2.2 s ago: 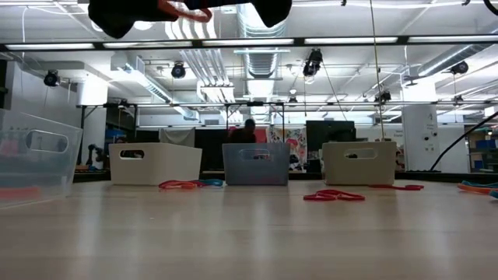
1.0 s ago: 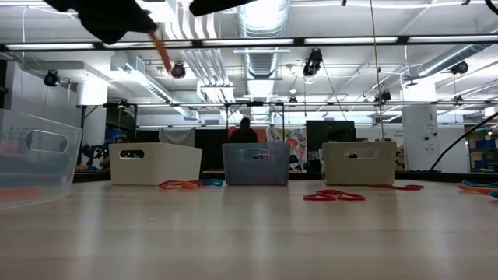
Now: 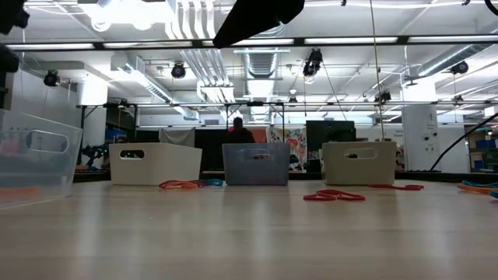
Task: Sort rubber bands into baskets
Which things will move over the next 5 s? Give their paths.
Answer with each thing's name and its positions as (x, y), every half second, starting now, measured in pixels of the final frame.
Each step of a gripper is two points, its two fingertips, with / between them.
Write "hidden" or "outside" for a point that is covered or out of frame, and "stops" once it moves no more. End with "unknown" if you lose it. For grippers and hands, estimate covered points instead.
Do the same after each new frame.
red rubber band: (334, 195) (334, 195) (334, 195) (334, 195) (334, 195) (334, 195) (334, 195) (334, 195) (333, 196) (331, 193) (309, 172)
robot's left gripper: outside outside outside (5, 95)/outside (81, 28)/(59, 24) (126, 40)/(114, 39) (136, 44)/(127, 42) (137, 44)/(128, 42) (140, 38)/(131, 36) (142, 36)/(133, 34) (148, 42)/(139, 40)
robot's right gripper: (219, 43)/(225, 40) (220, 44)/(226, 41) (224, 50)/(230, 46) (229, 55)/(235, 51) (246, 78)/(250, 74) (245, 88)/(247, 84) (299, 103)/(294, 106) (324, 169)/(317, 168) (327, 193)/(324, 190) (323, 203)/(323, 203) (297, 156)/(297, 156)

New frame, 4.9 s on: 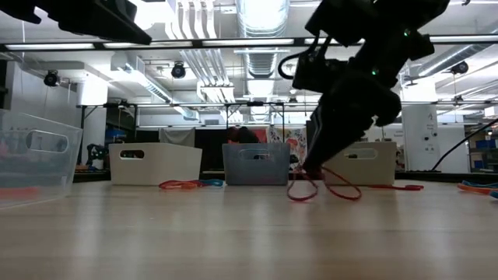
red rubber band: (323, 183) (253, 127) (243, 93) hidden hidden hidden hidden hidden hidden hidden hidden
robot's left gripper: (148, 41)/(139, 39) (150, 39)/(142, 38) (156, 34)/(150, 34) (157, 35)/(151, 34) (157, 35)/(151, 34) (157, 35)/(151, 34) (156, 36)/(151, 34) (156, 36)/(151, 34) (156, 36)/(151, 34) (157, 36)/(151, 35) (159, 40)/(157, 42)
robot's right gripper: (305, 167)/(305, 167) (251, 101)/(251, 101) (242, 70)/(242, 70) (260, 90)/(260, 90) (268, 102)/(268, 102) (267, 105)/(271, 106) (257, 97)/(262, 99) (297, 92)/(300, 94) (364, 120)/(368, 123) (446, 135)/(455, 137) (471, 150)/(482, 151)

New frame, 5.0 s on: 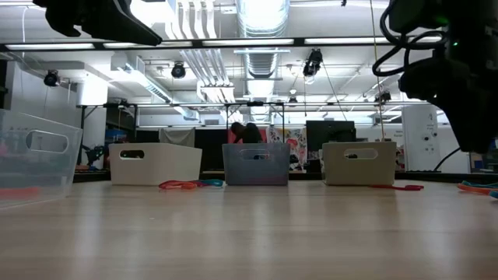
orange rubber band: (477, 189) (477, 189) (456, 185) (434, 181) (341, 137) (286, 103) (264, 100) (266, 104) (262, 103) (165, 61) (68, 32)
robot's left gripper: (159, 40)/(157, 42) (159, 42)/(156, 43) (159, 42)/(156, 43) (157, 40)/(151, 39) (172, 29)/(167, 26) (209, 42)/(203, 37) (243, 67)/(237, 63) (259, 99)/(254, 98) (254, 105)/(254, 105) (227, 107)/(227, 107) (91, 14)/(91, 14)
robot's right gripper: (472, 150)/(483, 151) (473, 167)/(485, 166) (481, 197)/(492, 196) (470, 195)/(470, 195) (329, 124)/(329, 124) (268, 67)/(268, 67) (264, 86)/(264, 86) (264, 86)/(264, 86) (264, 85)/(264, 86) (266, 83)/(268, 93) (265, 91)/(269, 100)

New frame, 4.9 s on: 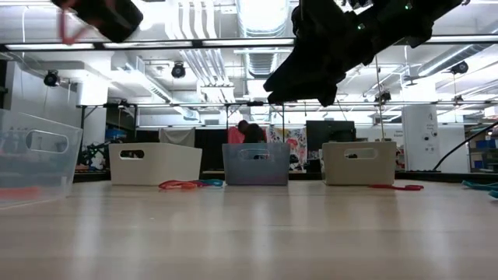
orange rubber band: (76, 22) (15, 94) (4, 143) (18, 165) (17, 194) stops
blue rubber band: (494, 194) (494, 194) (494, 194) (494, 194) (494, 194) (494, 194) (494, 194) (494, 194) (493, 189) (478, 188) (303, 96)
robot's left gripper: (109, 19)/(109, 19) (3, 102)/(3, 102) outside (4, 133)/outside (27, 107)/(5, 95) (128, 57)/(117, 56) (141, 51)/(132, 52) (143, 49)/(134, 49) (144, 48)/(136, 48) (149, 44)/(141, 43) (166, 31)/(159, 27)
robot's right gripper: (264, 89)/(268, 98) (265, 94)/(269, 102) (265, 94)/(270, 103) (265, 94)/(270, 103) (265, 94)/(270, 103) (293, 114)/(300, 123) (454, 121)/(458, 123) outside outside (471, 188)/(471, 188) (287, 83)/(287, 83)

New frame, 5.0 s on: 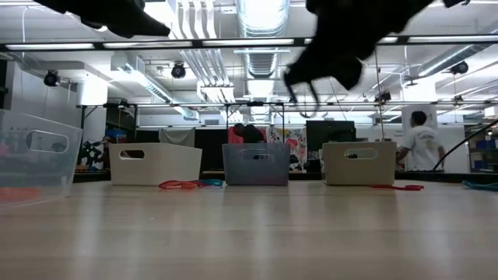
blue rubber band: (303, 96) (246, 33) (233, 8) (233, 11) (217, 27) (202, 42) (175, 88) (158, 127) hidden hidden hidden
robot's left gripper: (166, 31)/(159, 27) (175, 21)/(170, 13) (207, 10)/outside (239, 13)/(236, 3) (237, 11)/(237, 11) (210, 41)/(210, 41) (160, 100)/(160, 100) (156, 121)/(156, 121) (156, 141)/(156, 141) (155, 137)/(157, 137) (178, 89)/(179, 87)
robot's right gripper: (287, 83)/(287, 83) (239, 16)/(239, 16) outside outside outside outside outside/(243, 12) (240, 0)/(244, 18) (241, 5)/(245, 22) (243, 11)/(246, 28) (250, 40)/(256, 54)

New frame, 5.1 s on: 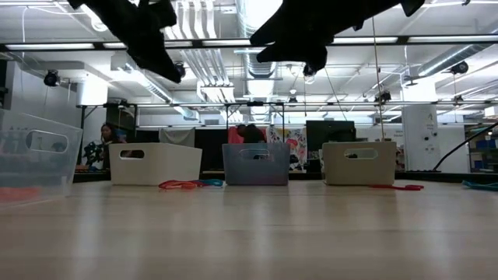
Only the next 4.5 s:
red rubber band: (179, 184) (179, 184) (179, 184) (179, 184) (178, 184) (176, 182) (184, 153) (185, 152) (165, 191) (165, 191)
orange rubber band: (182, 186) (182, 186) (182, 186) (182, 186) (182, 186) (180, 185) (195, 148) (195, 142) (173, 191) (173, 191)
robot's left gripper: (178, 81)/(178, 78) (174, 84)/(170, 82) (183, 132)/(181, 133) (174, 169)/(172, 174) (169, 178)/(168, 183) (165, 183)/(165, 183) (181, 128)/(181, 128) (180, 124)/(180, 124) (170, 162)/(165, 162) (168, 165)/(161, 165)
robot's right gripper: (252, 43)/(258, 56) (253, 47)/(259, 60) (260, 60)/(265, 71) (263, 66)/(269, 76) (264, 67)/(269, 77) stops

